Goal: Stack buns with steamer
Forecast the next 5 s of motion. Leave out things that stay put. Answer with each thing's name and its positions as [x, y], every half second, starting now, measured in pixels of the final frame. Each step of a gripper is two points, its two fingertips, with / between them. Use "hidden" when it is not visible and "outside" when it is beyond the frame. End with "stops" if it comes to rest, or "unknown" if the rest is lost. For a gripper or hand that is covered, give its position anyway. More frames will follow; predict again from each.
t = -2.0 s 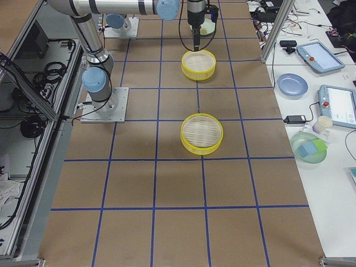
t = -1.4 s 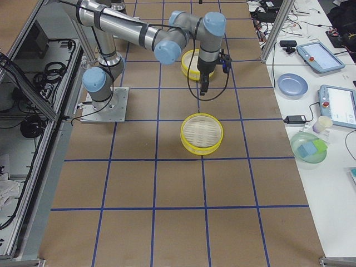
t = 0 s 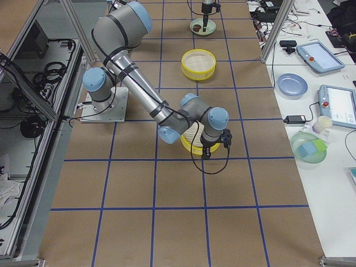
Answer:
yellow steamer tray: [201, 134] [201, 134] [201, 134] [201, 133] [202, 129] [203, 123] [204, 113] [206, 96] [208, 75] [204, 57] [201, 57]
white bun: [204, 30] [206, 27] [209, 29] [209, 34] [202, 48] [200, 55] [202, 56] hidden hidden hidden hidden
robot's left gripper: [205, 27]/[205, 31] [206, 28]/[206, 29] [213, 22]/[213, 22] [211, 32]/[212, 32] [203, 47]/[203, 47] [198, 51]/[200, 53] [198, 48]/[202, 51] [200, 43]/[205, 46] [206, 19]/[210, 23] [205, 6]/[206, 12] [202, 14]/[200, 19]
robot's right gripper: [203, 143]/[204, 158] [202, 147]/[203, 156] [202, 151]/[202, 152] [204, 150]/[204, 151] [205, 146]/[205, 147] [205, 141]/[205, 142] [205, 128]/[205, 129] [205, 114]/[205, 116] [207, 86]/[207, 88] [200, 68]/[200, 69] [196, 64]/[196, 65]

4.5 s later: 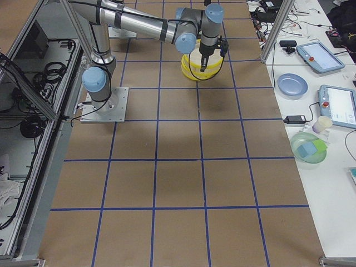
robot's left gripper: [206, 6]/[207, 11] [202, 13]/[200, 19] [201, 21]/[198, 25] [200, 26]/[198, 29] [203, 25]/[202, 25] [209, 16]/[209, 16] [212, 13]/[212, 14] [212, 17]/[212, 17] [208, 26]/[209, 26] [206, 33]/[206, 33] [205, 34]/[206, 34]

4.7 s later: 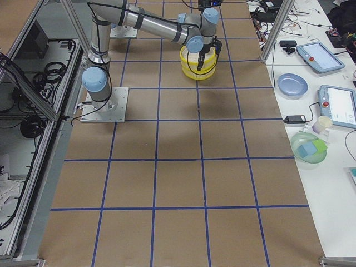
robot's left gripper: [206, 33]/[206, 33] [204, 35]/[204, 35] [206, 31]/[206, 31] [208, 27]/[208, 27] [208, 27]/[209, 27] [207, 30]/[207, 30] [201, 39]/[202, 40] [197, 41]/[203, 42] [200, 29]/[207, 32] [201, 6]/[203, 12] outside
robot's right gripper: [200, 64]/[199, 70] [203, 64]/[202, 71] [206, 63]/[205, 71] [207, 63]/[206, 71] [210, 58]/[209, 68] [206, 48]/[205, 59] [197, 37]/[196, 48] [194, 34]/[194, 45] stops

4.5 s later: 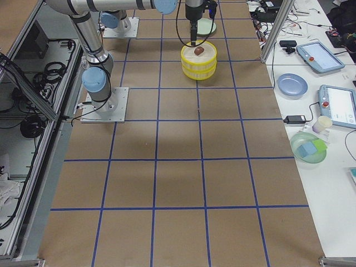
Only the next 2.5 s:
robot's left gripper: [201, 7]/[204, 13] outside outside stops

